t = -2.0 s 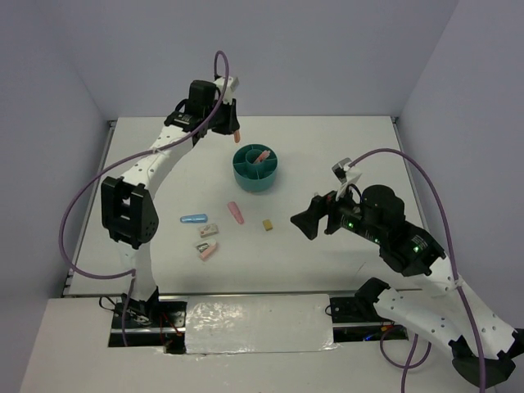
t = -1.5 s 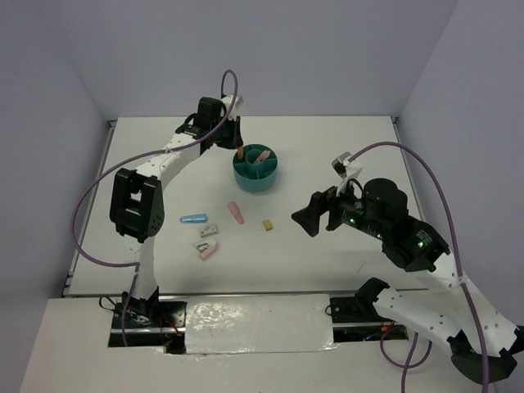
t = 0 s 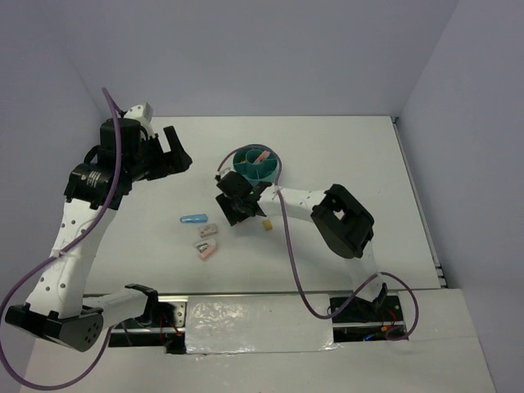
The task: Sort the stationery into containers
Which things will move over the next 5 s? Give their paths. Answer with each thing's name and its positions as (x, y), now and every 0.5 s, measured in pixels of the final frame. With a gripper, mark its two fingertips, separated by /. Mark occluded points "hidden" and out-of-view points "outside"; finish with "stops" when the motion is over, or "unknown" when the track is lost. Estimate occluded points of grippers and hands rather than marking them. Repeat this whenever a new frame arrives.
pink highlighter: (236, 213) hidden hidden (230, 176) (231, 176) (231, 167) (236, 144) (245, 139) (249, 142) (245, 139) (243, 147)
robot's left gripper: (161, 166)/(190, 159) (163, 169)/(192, 162) (193, 171)/(215, 163) (221, 169)/(232, 158) (228, 171)/(235, 165) (231, 159)/(235, 157) (231, 128)/(235, 127) (245, 130)/(249, 130) (247, 133)/(251, 133) (243, 129)/(247, 130) (240, 131)/(245, 132)
robot's right gripper: (231, 220)/(243, 213) (233, 218)/(238, 215) (229, 202)/(234, 199) (232, 187)/(237, 183) (230, 186)/(236, 182) (230, 188)/(255, 175) (285, 190)/(311, 180) (305, 196)/(332, 186) (299, 198)/(326, 186) (294, 198)/(321, 186) (289, 198)/(316, 186)

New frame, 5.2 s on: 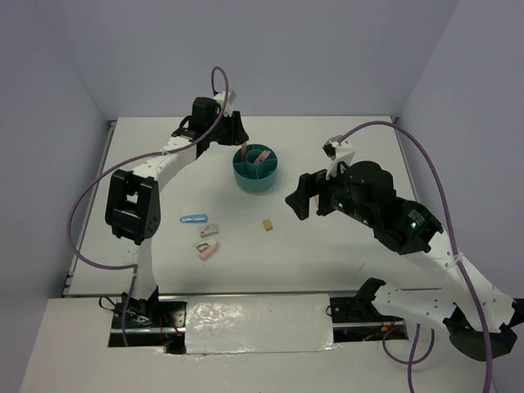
blue highlighter: (194, 219) (194, 219) (194, 219) (194, 219) (194, 219) (196, 220) (206, 199) (232, 183) (237, 183) stops
robot's left gripper: (237, 136)/(248, 137) (204, 133)/(228, 128) (165, 210)/(186, 190) (176, 228)/(188, 208) (184, 222)/(191, 210) (191, 222)/(195, 216) (199, 204)/(203, 198) (234, 181)/(238, 177) (237, 184)/(241, 180) (237, 184)/(241, 179) (229, 186)/(243, 173)
robot's right gripper: (287, 197)/(314, 186) (272, 195)/(297, 182) (241, 213)/(261, 197) (244, 222)/(261, 203) (251, 224)/(268, 204) (253, 225)/(270, 205) (251, 225)/(268, 206) (232, 207)/(254, 200) (233, 193)/(247, 190) (234, 192)/(243, 190) (237, 191)/(241, 191)

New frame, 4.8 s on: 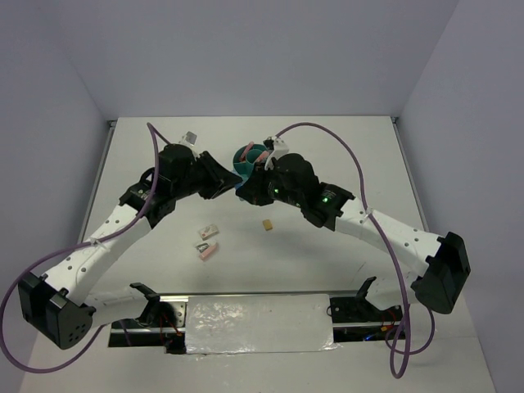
blue highlighter: (241, 186) (238, 177) (242, 171) (239, 172) (224, 168) (218, 177) (223, 172) (230, 164) (227, 151) (231, 146) (239, 152)
robot's left gripper: (236, 183)/(241, 179) (165, 155)/(187, 134) (160, 185)/(186, 170) (162, 185)/(189, 173) (185, 167)/(204, 155) (223, 159)/(221, 152) (223, 157)/(221, 155) (226, 155)/(226, 155) (212, 130)/(215, 129) (230, 134)/(234, 134) (234, 143)/(238, 143)
robot's right gripper: (238, 191)/(241, 191) (226, 170)/(230, 171) (237, 169)/(240, 170) (236, 170)/(238, 171) (223, 174)/(226, 174) (221, 183)/(222, 181) (225, 174)/(227, 172) (229, 174)/(236, 166) (299, 165)/(323, 167) (316, 188)/(344, 187) (318, 189)/(346, 187)

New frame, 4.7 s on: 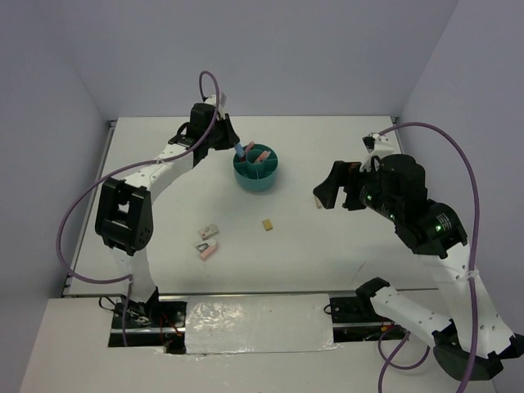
slim off-white eraser: (318, 200) (318, 200) (318, 200) (318, 200) (318, 200) (300, 165) (283, 137) (273, 139) (268, 142) hidden hidden
robot's left gripper: (234, 139)/(238, 139) (228, 142)/(245, 141) (216, 133)/(241, 130) (190, 159)/(218, 157) (185, 188)/(213, 189) (184, 190)/(211, 191) (184, 190)/(211, 192) (175, 190)/(203, 192) (175, 192)/(204, 193) (175, 192)/(203, 194) (167, 189)/(197, 188)
robot's right gripper: (316, 189)/(344, 187) (319, 189)/(346, 187) (304, 197)/(332, 198) (312, 197)/(324, 198) (313, 198)/(323, 198) (309, 195)/(311, 195) (280, 139)/(282, 139) (270, 141)/(272, 141) (265, 146)/(268, 145) (264, 146)/(271, 145) (278, 149)/(292, 149)

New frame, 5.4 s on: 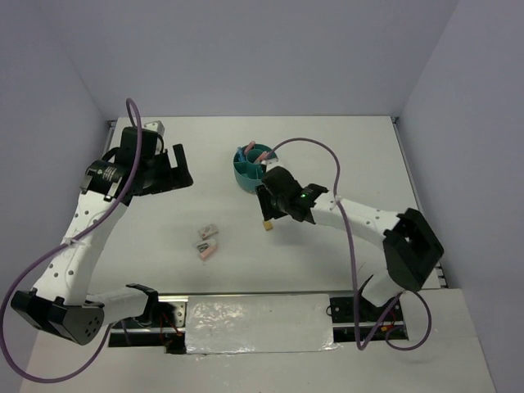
small yellow eraser: (268, 224) hidden hidden hidden hidden hidden hidden hidden (269, 157) stops
robot's left gripper: (162, 186)/(191, 180) (165, 192)/(194, 186) (164, 196)/(193, 190) (164, 196)/(193, 191) (163, 198)/(192, 192) (165, 197)/(194, 192) (164, 194)/(193, 190) (166, 193)/(194, 191) (166, 191)/(195, 189) (179, 212)/(207, 206) (190, 226)/(214, 213)
robot's right gripper: (264, 212)/(277, 208) (262, 226)/(271, 222) (262, 226)/(272, 223) (264, 227)/(272, 224) (273, 218)/(276, 217) (289, 145)/(292, 144) (277, 146)/(279, 145) (271, 153)/(275, 152) (267, 146)/(277, 145) (298, 117)/(324, 118) (296, 171)/(322, 173)

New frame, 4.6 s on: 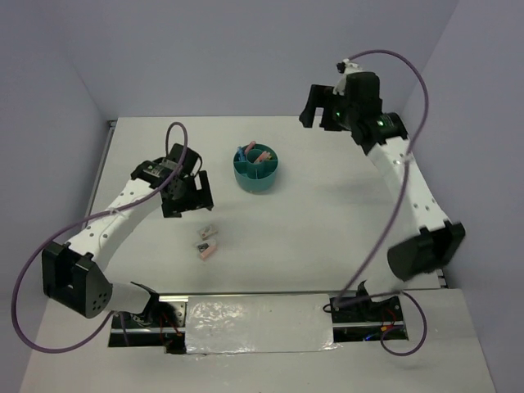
small white staple box: (208, 232) (208, 232) (208, 232) (209, 231) (228, 207) (248, 188) (250, 191) (259, 186) (275, 173) (270, 169) (268, 171)
robot's left gripper: (180, 215)/(208, 208) (191, 227)/(215, 214) (197, 233)/(219, 222) (202, 234)/(216, 228) (224, 196)/(238, 187) (251, 192)/(261, 177) (253, 196)/(262, 182) (241, 186)/(258, 163) (184, 182)/(205, 162) (167, 198)/(192, 183) (164, 204)/(189, 189)
robot's right gripper: (301, 118)/(328, 120) (296, 172)/(322, 174) (297, 172)/(323, 174) (295, 173)/(320, 174) (260, 203)/(281, 202) (246, 192)/(263, 192) (251, 187)/(260, 187) (259, 188)/(262, 188) (278, 174)/(280, 176) (271, 166)/(273, 168) (270, 167)/(272, 169)

